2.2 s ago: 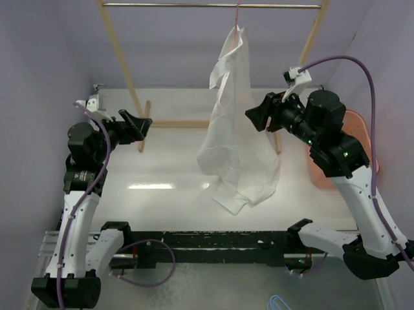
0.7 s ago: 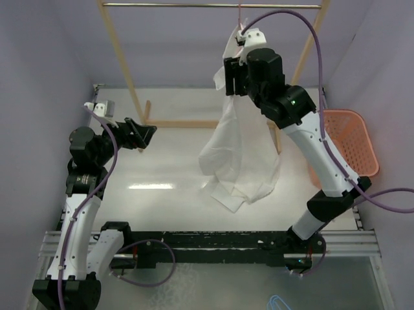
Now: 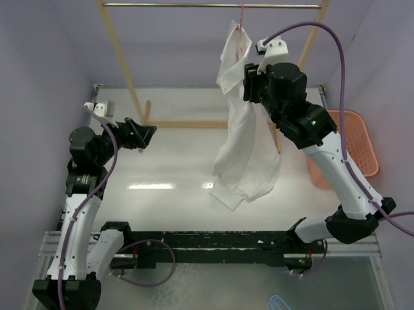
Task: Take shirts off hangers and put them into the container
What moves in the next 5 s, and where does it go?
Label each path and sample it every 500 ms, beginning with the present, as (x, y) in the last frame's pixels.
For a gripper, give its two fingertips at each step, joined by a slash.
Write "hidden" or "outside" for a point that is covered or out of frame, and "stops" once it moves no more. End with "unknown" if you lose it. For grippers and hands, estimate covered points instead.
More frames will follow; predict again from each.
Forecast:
white shirt: (247, 129) (246, 125) (249, 122) (248, 113) (244, 130) (240, 162) (239, 162) (240, 156) (234, 138) (230, 129) (229, 130)
pink wire hanger: (243, 57) (242, 54) (248, 52) (248, 49) (238, 81) (226, 128) (222, 128) (226, 122) (222, 102) (220, 93) (220, 95)
robot's left gripper: (137, 124)/(155, 127) (138, 124)/(155, 127) (138, 124)/(156, 127) (141, 123)/(158, 129) (152, 111)/(167, 121) (180, 93)/(186, 120) (197, 102)/(200, 125) (208, 107)/(208, 107) (200, 99)/(200, 99) (197, 95)/(197, 95) (197, 99)/(197, 99)
robot's right gripper: (244, 80)/(258, 77) (246, 79)/(246, 79) (252, 73)/(252, 73) (255, 67)/(255, 67) (263, 99)/(263, 99) (248, 152)/(248, 152) (246, 149)/(246, 149) (253, 138)/(253, 138) (266, 127)/(286, 119) (248, 123)/(265, 118) (239, 111)/(256, 106)

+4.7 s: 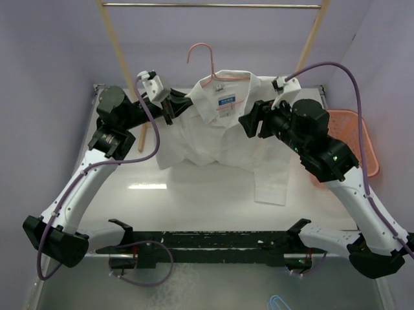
white shirt: (229, 129) (229, 130) (229, 136) (230, 142) (228, 146) (223, 146) (217, 146) (210, 146) (205, 147) (209, 152) (213, 167)
pink wire hanger: (220, 94) (220, 96) (220, 104) (220, 113) (218, 118) (214, 116) (210, 114) (205, 116) (202, 121) hidden hidden
robot's left gripper: (197, 97)/(197, 97) (198, 100)/(198, 100) (202, 107)/(202, 107) (200, 118)/(200, 118) (198, 121)/(198, 121) (190, 111)/(190, 111) (185, 108)/(185, 108) (182, 102)/(182, 102) (177, 92)/(177, 92) (178, 96)/(178, 96) (172, 103)/(177, 109)
robot's right gripper: (240, 118)/(255, 113) (243, 103)/(244, 103) (287, 96)/(287, 96) (297, 100)/(297, 100) (296, 104)/(296, 104) (285, 96)/(285, 96) (281, 105)/(281, 105) (281, 117)/(281, 117) (274, 135)/(274, 135) (275, 132)/(275, 132) (265, 145)/(265, 145)

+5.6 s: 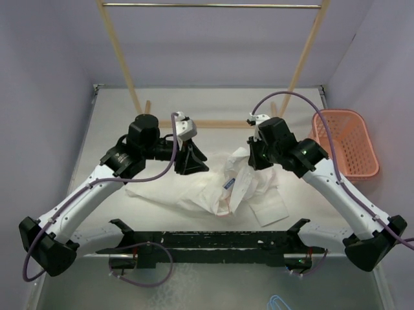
white shirt: (219, 186) (220, 186) (222, 185) (222, 184) (221, 181) (220, 179) (221, 172) (229, 150) (233, 143) (226, 155) (225, 158)
pink wire hanger: (213, 197) hidden hidden hidden hidden hidden (227, 152) (231, 132) (233, 126) (233, 134) (232, 135)
robot's left gripper: (208, 160)/(209, 169) (221, 192)/(222, 203) (223, 199)/(226, 209) (225, 204)/(225, 204) (217, 167)/(217, 167) (211, 138)/(211, 138) (228, 127)/(228, 127) (220, 105)/(220, 105) (215, 109)/(215, 109) (224, 118)/(224, 118) (226, 119)/(226, 119)
robot's right gripper: (250, 162)/(250, 162) (246, 150)/(246, 150) (246, 149)/(246, 149) (249, 148)/(249, 148) (250, 153)/(250, 153) (260, 154)/(260, 154) (245, 148)/(264, 138) (250, 143)/(273, 136) (253, 131)/(276, 125) (246, 129)/(267, 123) (252, 125)/(252, 125)

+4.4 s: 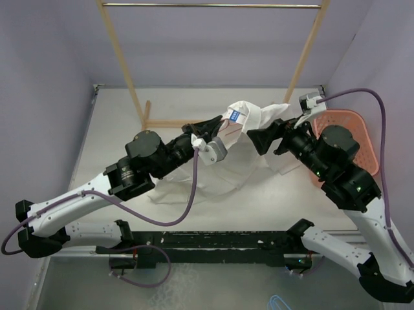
white shirt: (226, 155) (225, 158) (226, 158) (225, 161) (212, 176) (197, 189) (204, 189) stops
pink wire hanger: (233, 134) (233, 134) (224, 137) (218, 137) (224, 127) (226, 130) (245, 143) (240, 129) (233, 119) (224, 138) (224, 170)
robot's left gripper: (224, 118)/(224, 118) (226, 120)/(226, 120) (194, 129)/(194, 129) (155, 143)/(155, 143) (184, 112)/(184, 112) (180, 98)/(180, 98) (194, 93)/(194, 93) (188, 87)/(188, 87) (167, 71)/(167, 71) (202, 95)/(202, 95) (206, 130)/(206, 130)
robot's right gripper: (247, 130)/(269, 123) (246, 126)/(251, 125) (293, 119)/(293, 119) (278, 118)/(278, 118) (259, 134)/(259, 134) (254, 148)/(273, 146) (260, 163)/(276, 153) (249, 172)/(264, 160) (238, 185)/(242, 176) (251, 192)/(254, 183) (253, 178)/(261, 164)

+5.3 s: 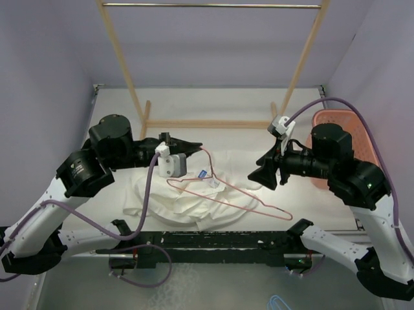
pink wire hanger: (224, 191) (228, 188) (233, 181) (234, 175) (250, 114) (256, 64) (254, 46) (246, 48) stops
robot's left gripper: (203, 147)/(203, 147) (210, 148)/(210, 148) (212, 142)/(212, 142) (206, 129)/(209, 145) (196, 130)/(202, 150) (193, 144)/(198, 160) (188, 143)/(194, 157) (188, 143)/(195, 158) (164, 134)/(175, 146) (141, 130)/(153, 138) (156, 131)/(167, 139)
robot's right gripper: (248, 175)/(255, 163) (245, 184)/(249, 172) (244, 183)/(245, 181) (244, 174)/(244, 174) (256, 133)/(256, 133) (255, 61)/(255, 61) (254, 41)/(254, 41) (244, 65)/(267, 61) (251, 120)/(273, 110) (207, 176)/(224, 166) (179, 199)/(192, 183)

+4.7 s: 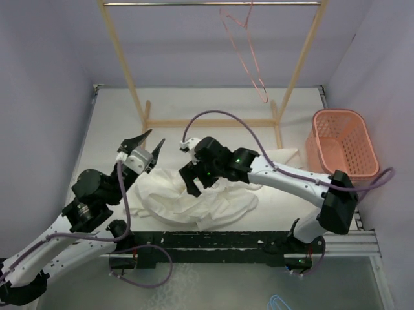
white shirt: (206, 189) (206, 189) (206, 189) (225, 180) (254, 160) (324, 136) (350, 131) (355, 129) (350, 115) (313, 145) (279, 169)
robot's left gripper: (153, 129)/(164, 137) (156, 131)/(167, 139) (161, 131)/(171, 139) (162, 132)/(173, 140) (163, 132)/(174, 142) (167, 135)/(177, 145) (173, 137)/(183, 147) (182, 140)/(190, 150) (183, 141)/(191, 150) stops
robot's right gripper: (189, 192)/(204, 177) (175, 199)/(188, 183) (183, 193)/(184, 191) (209, 166)/(209, 166) (277, 133)/(277, 133) (382, 81)/(382, 81) outside outside (377, 61)/(377, 61) (350, 91)/(350, 91) (304, 125)/(304, 125)

